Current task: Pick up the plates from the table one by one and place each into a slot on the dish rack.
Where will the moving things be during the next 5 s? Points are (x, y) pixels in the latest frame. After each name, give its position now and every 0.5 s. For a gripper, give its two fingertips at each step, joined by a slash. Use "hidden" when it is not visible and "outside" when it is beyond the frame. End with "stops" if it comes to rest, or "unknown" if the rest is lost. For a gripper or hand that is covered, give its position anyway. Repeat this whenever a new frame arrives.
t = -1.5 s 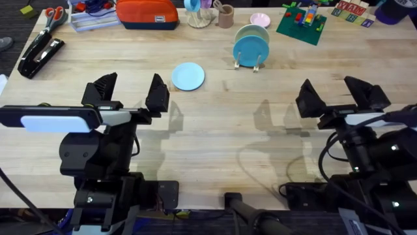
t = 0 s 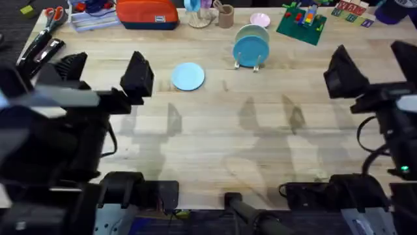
robot's left gripper: (84, 53)/(132, 51) (81, 42)/(130, 41) (100, 52)/(143, 52) (106, 55)/(147, 54) (134, 55)/(134, 55) (152, 41)/(152, 41) (162, 51)/(162, 51) (172, 63)/(172, 63) (174, 69)/(174, 69) (179, 76)/(179, 76) (182, 78)/(182, 78)
robot's right gripper: (344, 48)/(394, 45) (334, 40)/(379, 38) (324, 46)/(365, 45) (321, 48)/(361, 47) stops

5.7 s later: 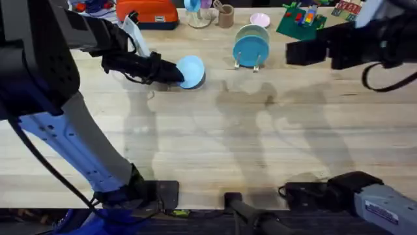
light blue plate: (190, 72) (190, 72) (190, 72) (190, 72) (190, 72) (190, 72) (190, 72) (190, 72) (188, 70) (187, 66) (193, 50)
robot's left gripper: (182, 78)/(182, 78) (182, 78)/(182, 78) (182, 78)/(182, 78) (182, 78)/(182, 78) (182, 78)/(182, 78) (182, 78)/(182, 78) (182, 78)/(182, 78) (182, 78)/(182, 78) (181, 76)/(181, 76) (181, 76)/(181, 76) (168, 64)/(168, 64)
robot's right gripper: (291, 52)/(329, 44) (250, 57)/(283, 47) (216, 65)/(244, 57) (203, 68)/(229, 62) (193, 70)/(218, 66) (188, 67)/(213, 67) (184, 68)/(207, 72) (188, 69)/(203, 72) (192, 70)/(192, 70) (192, 70)/(192, 70) (198, 47)/(198, 47)

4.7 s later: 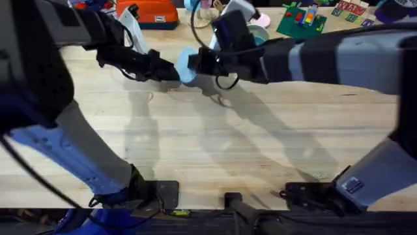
light blue plate: (187, 65) (197, 40) (217, 47) (238, 27) (251, 17) (264, 8) (275, 0) (276, 0) (273, 0) (271, 1) (268, 6)
robot's left gripper: (178, 77)/(178, 77) (161, 59)/(161, 59) (142, 52)/(142, 52) (144, 54)/(148, 55) (127, 53)/(164, 61) (127, 53)/(164, 61) (127, 53)/(164, 61) (127, 53)/(164, 61) (127, 53)/(164, 61) (131, 56)/(166, 62) (131, 57)/(166, 62)
robot's right gripper: (193, 65)/(193, 65) (203, 42)/(203, 42) (223, 48)/(223, 48) (244, 27)/(244, 27) (259, 12)/(259, 12) outside outside outside outside outside (271, 8)/(271, 8)

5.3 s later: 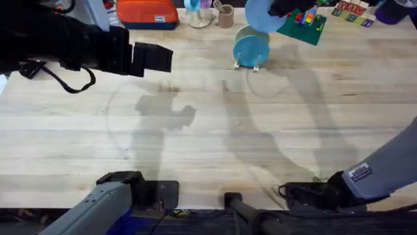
light blue plate: (266, 13) (263, 18) (258, 25) (254, 34) (253, 36) (253, 39) (252, 42) (251, 45) stops
robot's right gripper: (271, 10)/(271, 10) (266, 17)/(266, 17) (263, 22)/(263, 22) (258, 33)/(258, 33) (258, 34)/(258, 34) (257, 34)/(258, 32) (257, 34)/(258, 32) (262, 23)/(263, 20) (266, 16)/outside (271, 20)/outside (282, 15)/outside

